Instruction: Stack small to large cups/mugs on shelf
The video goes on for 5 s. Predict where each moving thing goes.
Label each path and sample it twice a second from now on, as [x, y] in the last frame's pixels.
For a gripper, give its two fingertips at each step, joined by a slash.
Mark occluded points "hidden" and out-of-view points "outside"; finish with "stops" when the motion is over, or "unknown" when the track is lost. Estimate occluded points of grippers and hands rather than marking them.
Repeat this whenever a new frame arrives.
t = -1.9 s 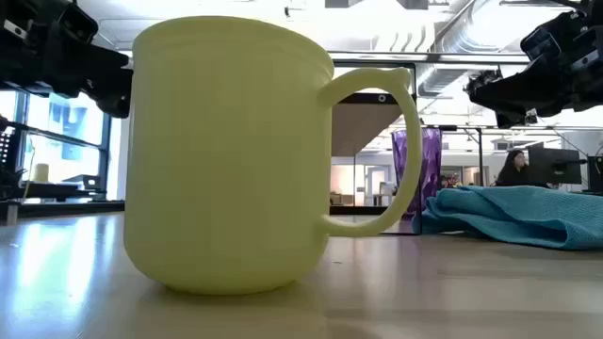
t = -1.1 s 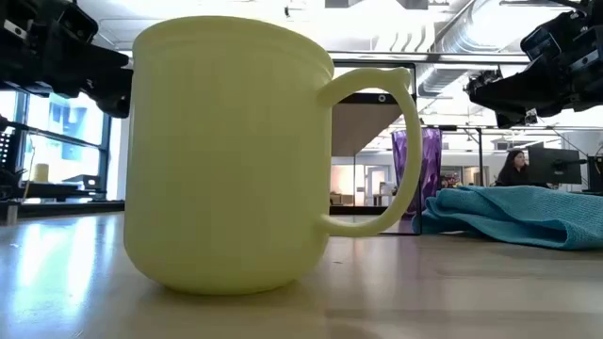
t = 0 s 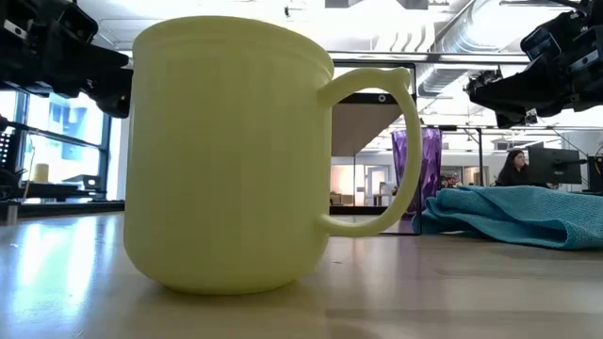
robot's left gripper: [163, 72]/[146, 59] [163, 72]/[146, 59] [163, 49]/[146, 28] outside outside outside outside outside outside outside outside
robot's right gripper: [475, 98]/[471, 100] [475, 97]/[471, 100] [475, 98]/[471, 100] [478, 30]/[474, 38] outside outside/[484, 5] outside outside outside outside outside

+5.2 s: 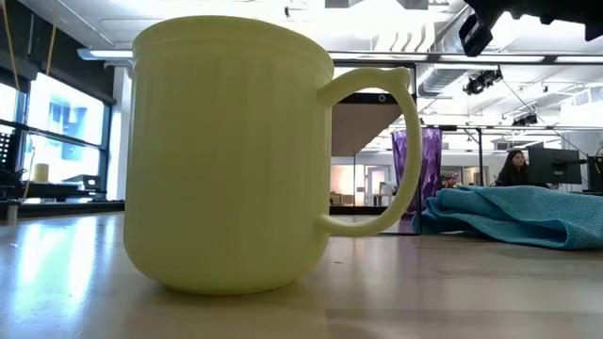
pale yellow mug: [241, 153] [241, 153] [241, 153] [241, 153] [241, 153] [241, 153] [241, 153] [241, 153] [241, 153] [216, 128] [234, 21]
robot's left gripper: outside outside outside outside outside [286, 42]/[264, 13] [233, 70]/[242, 34] [214, 101]/[244, 72] [194, 139]/[227, 119] [210, 142]/[212, 141] [221, 38]/[221, 38]
robot's right gripper: outside outside outside outside outside outside outside outside outside outside/[469, 1] [474, 6]/[470, 12]

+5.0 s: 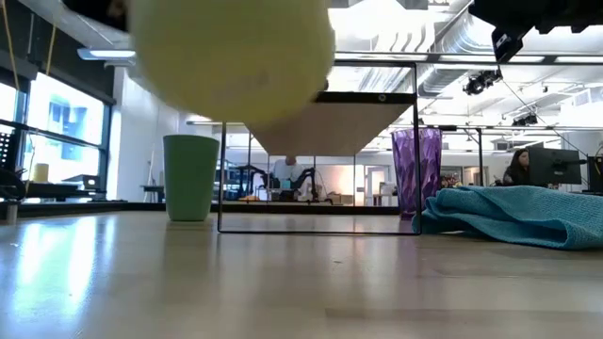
pale yellow mug: [234, 21] [249, 0] [266, 22] [283, 44] [299, 64] [305, 80] [305, 92] [305, 92] hidden hidden hidden
robot's left gripper: [221, 38]/[221, 38] outside outside [266, 32]/[266, 32] [283, 63]/[283, 63] [296, 71]/[296, 71] [289, 84]/[289, 84] [294, 84]/[294, 84] [296, 95]/[296, 95] [294, 96]/[294, 96] [297, 106]/[297, 106]
robot's right gripper: [474, 6]/[470, 12] [475, 19]/[471, 25] [475, 25]/[471, 31] [478, 41]/[475, 47] [473, 47]/[470, 53] [470, 53]/[468, 59] [471, 59]/[470, 64] [473, 65]/[471, 69] [474, 67]/[472, 72] [475, 71]/[474, 76] [476, 74]/[475, 78]

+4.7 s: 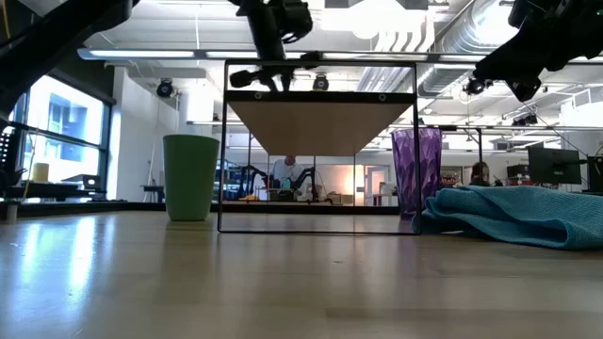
robot's left gripper: [293, 102]/[293, 102] [300, 106]/[300, 106] [298, 105]/[298, 105] [302, 104]/[302, 104] [297, 94]/[297, 94] [298, 93]/[304, 91] [298, 93]/[302, 92] [298, 95]/[302, 93] [298, 95]/[301, 94] stops

